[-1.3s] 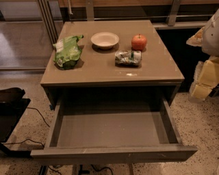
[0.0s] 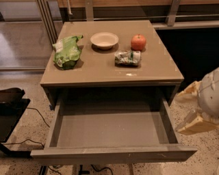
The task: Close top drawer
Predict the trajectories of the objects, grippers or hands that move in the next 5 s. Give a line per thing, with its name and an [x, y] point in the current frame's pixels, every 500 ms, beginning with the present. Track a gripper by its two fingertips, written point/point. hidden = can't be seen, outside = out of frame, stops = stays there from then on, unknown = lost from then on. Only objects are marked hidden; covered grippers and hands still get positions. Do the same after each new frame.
grey top drawer: [113, 126] [113, 126] [113, 126] [113, 126] [113, 126] [113, 126] [113, 126] [113, 126] [113, 125] [112, 122] [112, 119]
robot gripper with tan fingers: [175, 98]/[177, 130] [172, 113]/[173, 132] [168, 128]/[169, 134] [158, 141]/[159, 147] [149, 158]/[149, 162] [141, 164]/[142, 170] [139, 166]/[140, 173] [138, 165]/[140, 172] [136, 158]/[140, 173] [134, 149]/[139, 174] [129, 143]/[129, 150]

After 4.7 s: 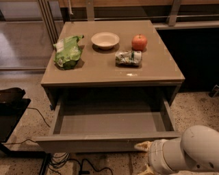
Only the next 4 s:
grey top drawer: [112, 120] [112, 118] [112, 115] [111, 114] [111, 114] [111, 112] [110, 109] [110, 107] [109, 106]
robot gripper with tan fingers: [134, 147]/[138, 174] [130, 140]/[130, 145] [133, 129]/[133, 132] [133, 126]/[132, 135] [132, 123]/[131, 138] [132, 119]/[130, 137] [134, 111]/[131, 128] [136, 104]/[132, 122] [138, 101]/[134, 123]

